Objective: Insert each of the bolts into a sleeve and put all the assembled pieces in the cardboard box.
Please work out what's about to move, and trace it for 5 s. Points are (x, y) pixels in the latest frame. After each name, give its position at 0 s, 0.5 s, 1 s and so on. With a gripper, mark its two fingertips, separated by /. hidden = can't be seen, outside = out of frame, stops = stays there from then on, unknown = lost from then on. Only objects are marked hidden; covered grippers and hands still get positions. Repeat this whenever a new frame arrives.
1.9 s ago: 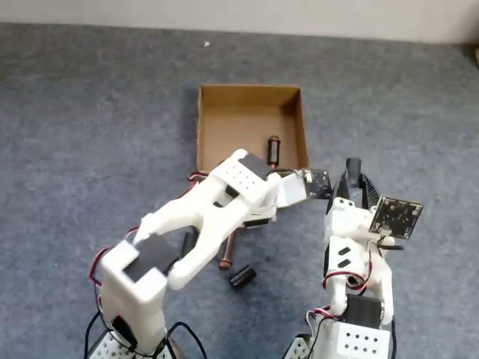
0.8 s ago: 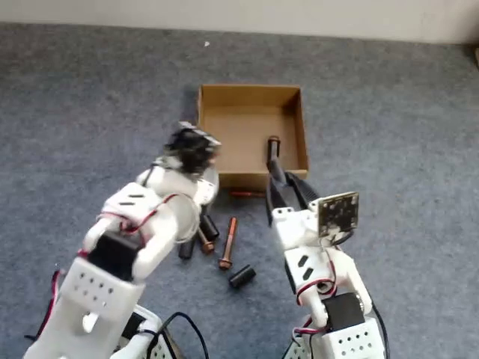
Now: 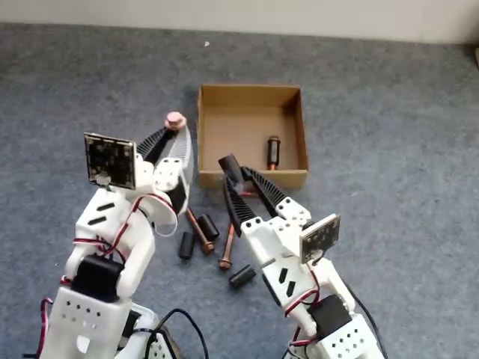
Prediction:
copper bolt: (177, 131) (164, 131) (163, 136) (165, 140) (174, 147) (181, 150) (169, 145) (164, 143) stops
black sleeve: (231, 170) (204, 187) (199, 190) (206, 184) (204, 186) (207, 191) (207, 195) (217, 226) (238, 251) (249, 246) hidden
left gripper: (169, 126)/(185, 126) (155, 126)/(172, 125) (155, 131)/(171, 130) (157, 135)/(173, 134) (166, 142)/(181, 141) (174, 144)/(189, 145) (160, 140)/(176, 140) (155, 138)/(171, 138) stops
right gripper: (225, 177)/(242, 168) (200, 194)/(215, 184) (195, 197)/(210, 187) (201, 192)/(216, 181) (199, 194)/(214, 182) (203, 199)/(220, 191) (203, 195)/(217, 186) (209, 188)/(219, 183) (228, 192)/(234, 190) (246, 210)/(256, 208) (242, 230)/(258, 223)

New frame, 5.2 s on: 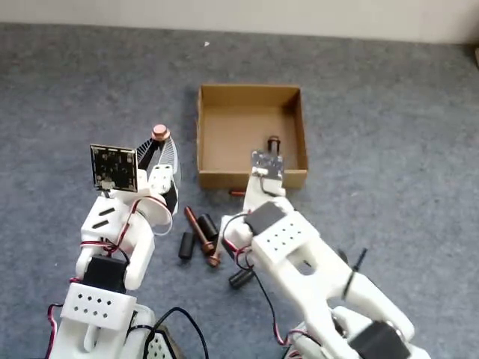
copper bolt: (162, 143) (162, 143) (162, 143) (162, 143) (158, 135) (173, 140) (182, 143) (188, 145) (191, 158) (196, 167) (198, 169)
black sleeve: hidden hidden hidden hidden (235, 197) (220, 190) (210, 187) (205, 191) stops
left gripper: (153, 138)/(170, 137) (153, 138)/(170, 137) (153, 138)/(170, 137) (153, 138)/(170, 137) (150, 130)/(166, 129) (165, 136)/(181, 134) (174, 138)/(190, 136) (178, 138)/(194, 135) (181, 151)/(197, 150) (187, 159)/(203, 159) (189, 161)/(205, 161)
right gripper: (238, 238)/(256, 230) (240, 243)/(256, 235) (242, 249)/(256, 241) (239, 222)/(254, 217) (227, 202)/(243, 197) (211, 196)/(229, 187) (200, 193)/(219, 182) (197, 197)/(213, 184) stops

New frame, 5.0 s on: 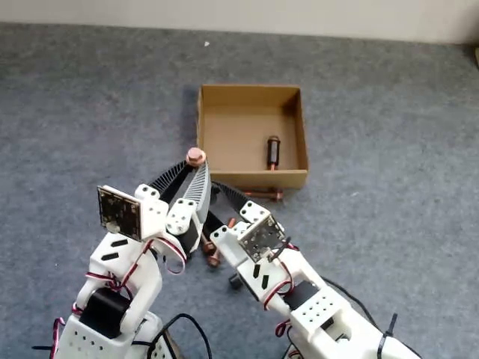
copper bolt: (198, 169) (223, 172) (252, 177) (277, 171) (273, 140) (266, 120) hidden hidden (260, 147) stops
black sleeve: (206, 190) (227, 183) (253, 179) (277, 171) (279, 158) hidden hidden hidden (260, 142) stops
left gripper: (189, 162)/(205, 161) (184, 181)/(209, 185) (159, 192)/(186, 197) (114, 196)/(132, 197) (113, 206)/(128, 209) (112, 207)/(127, 209) (108, 207)/(122, 208) (98, 208)/(112, 207) (89, 208)/(103, 206) stops
right gripper: (198, 195)/(213, 182) (217, 184)/(235, 175) (243, 179)/(262, 173) (268, 173)/(285, 170) (265, 143)/(281, 140) (258, 134)/(274, 130) (255, 158)/(273, 152) (235, 194)/(254, 185) (206, 227)/(222, 214) (198, 232)/(213, 220) (203, 231)/(216, 221)

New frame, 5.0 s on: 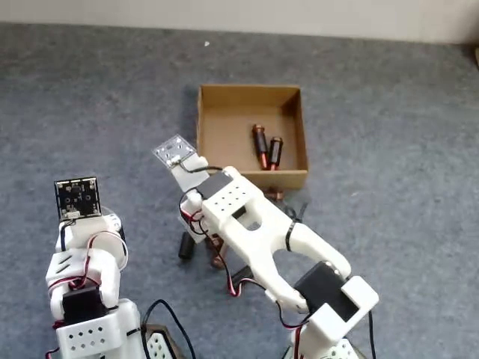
black sleeve: hidden hidden hidden (212, 196) (278, 195) (317, 187) (357, 177) stops
left gripper: (88, 208)/(103, 206) (88, 208)/(103, 206) (88, 208)/(103, 206) (88, 208)/(103, 206) (95, 206)/(109, 205) (129, 196)/(146, 199) (167, 199)/(181, 210) (176, 204)/(180, 224) (191, 214)/(191, 234) (197, 220)/(194, 236) (201, 225)/(196, 236)
right gripper: (203, 232)/(216, 222) (204, 221)/(218, 212) (206, 210)/(220, 202) (207, 200)/(222, 191) (270, 199)/(286, 195) (308, 188)/(326, 191) (347, 176)/(364, 184) stops

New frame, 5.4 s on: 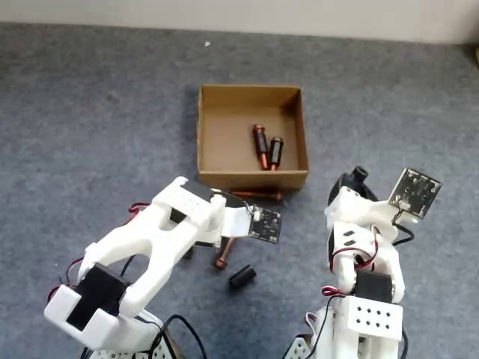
copper bolt: hidden hidden hidden (162, 164) (156, 170) (157, 162) (167, 162) (182, 168) (194, 175) (203, 182) (225, 180)
black sleeve: (358, 177) (344, 179) (330, 181) (320, 176) (288, 175) (239, 184) (216, 192) (209, 197) (207, 200) (210, 197) (229, 191)
left gripper: (204, 230)/(198, 236) (188, 198)/(190, 204) (172, 166)/(183, 171) (156, 156)/(174, 162) (147, 162)/(166, 165) (144, 156)/(163, 153) (151, 156)/(172, 151) (166, 161)/(187, 157) (180, 167)/(201, 165) (192, 174)/(212, 175) (186, 175)/(205, 177)
right gripper: (347, 176)/(364, 184) (333, 178)/(351, 185) (319, 181)/(338, 186) (309, 178)/(329, 181) (276, 178)/(297, 178) (229, 190)/(248, 181) (207, 199)/(225, 186) (201, 205)/(218, 191) (198, 208)/(215, 193) (201, 205)/(219, 191) (220, 195)/(238, 184)

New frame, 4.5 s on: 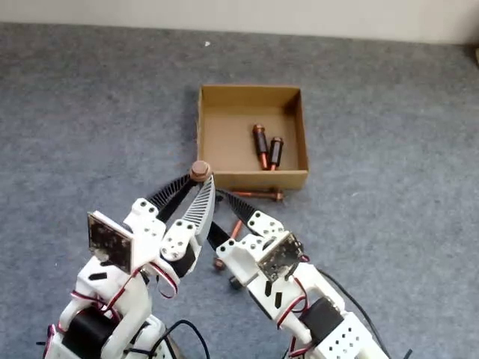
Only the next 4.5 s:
copper bolt: (203, 182) (225, 180) (248, 178) (260, 168) (258, 144) (256, 120) hidden (219, 160) stops
black sleeve: (210, 197) (229, 191) (249, 184) (260, 170) (258, 145) (256, 121) hidden (219, 161) stops
left gripper: (192, 174)/(212, 175) (186, 175)/(205, 177) (180, 175)/(198, 178) (169, 178)/(187, 182) (152, 186)/(168, 189) (134, 194)/(150, 196) (127, 197)/(143, 199) (110, 201)/(125, 202) (97, 205)/(112, 204) (96, 205)/(111, 204)
right gripper: (201, 205)/(219, 191) (220, 195)/(238, 184) (239, 186)/(258, 177) (249, 171)/(269, 165) (248, 148)/(267, 143) (247, 125)/(265, 121) (248, 134)/(267, 129) (239, 162)/(259, 157) (201, 209)/(220, 203) (177, 242)/(197, 235)

